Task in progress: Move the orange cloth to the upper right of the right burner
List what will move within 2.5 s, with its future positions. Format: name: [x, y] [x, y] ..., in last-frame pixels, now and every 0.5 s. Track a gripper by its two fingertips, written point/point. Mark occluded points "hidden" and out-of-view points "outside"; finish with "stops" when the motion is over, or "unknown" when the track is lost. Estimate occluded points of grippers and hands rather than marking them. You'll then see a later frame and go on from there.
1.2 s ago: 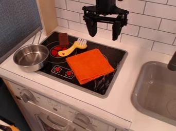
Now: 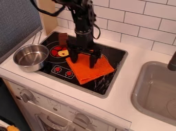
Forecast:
orange cloth: [90, 66] [93, 64] [105, 59] [120, 57] [131, 56] [131, 60]
black robot gripper: [74, 63]/[92, 68] [79, 62]/[96, 68] [92, 57]/[108, 63] [108, 54]/[124, 60] [118, 52]/[135, 58] [117, 59]/[135, 65]

